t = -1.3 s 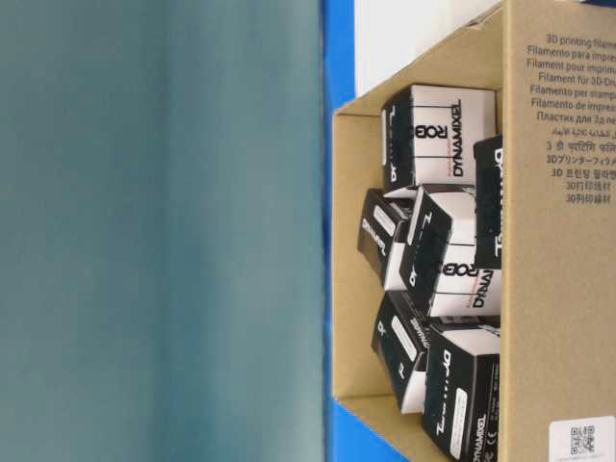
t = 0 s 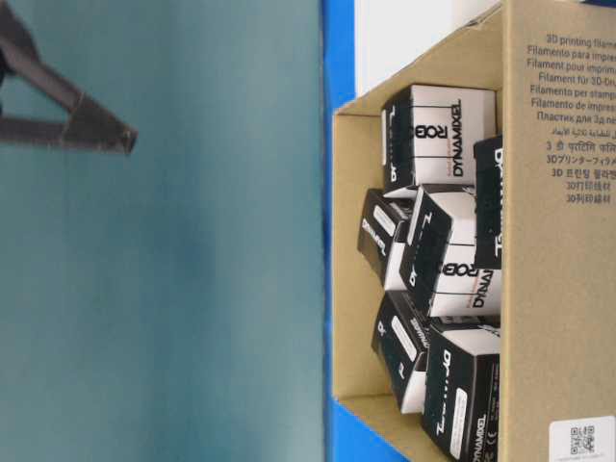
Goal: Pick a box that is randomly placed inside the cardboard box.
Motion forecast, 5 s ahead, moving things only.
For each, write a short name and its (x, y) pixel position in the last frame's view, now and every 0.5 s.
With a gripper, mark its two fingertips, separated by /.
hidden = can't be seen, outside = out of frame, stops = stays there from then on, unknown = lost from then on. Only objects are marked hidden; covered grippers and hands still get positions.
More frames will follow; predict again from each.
small black-and-white Dynamixel box: (406, 351) (406, 351) (406, 351) (406, 351) (406, 351) (406, 351) (406, 357) (383, 359) (244, 308) (137, 149) (228, 45)
black robot gripper: (136, 136)/(130, 149) (146, 219)/(142, 231) (187, 285)/(184, 294) (259, 310)/(250, 329) (349, 307)/(319, 350) (409, 307)/(363, 364) (431, 321)/(386, 375) (395, 329)/(357, 382) (241, 280)/(211, 328) (129, 131)/(106, 172) (219, 34)/(196, 60)

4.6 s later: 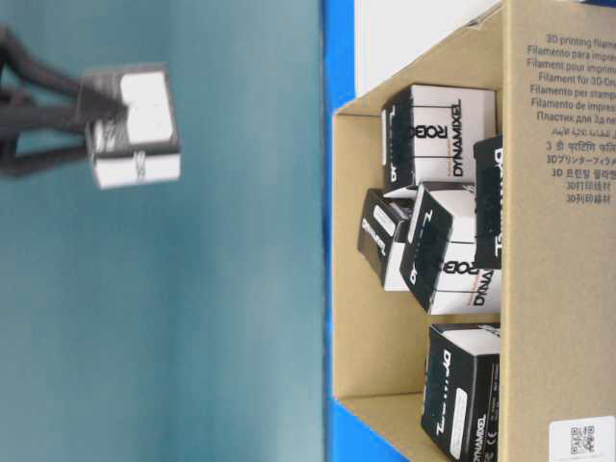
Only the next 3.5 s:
small black-and-white Dynamixel box: (132, 125) (240, 35) (331, 18) (388, 26) (397, 18) (402, 20) stops
black robot gripper: (123, 109)/(101, 149) (232, 25)/(209, 49) (329, 5)/(301, 30) (392, 10)/(359, 40) (377, 6)/(346, 34) (217, 33)/(201, 46) outside outside

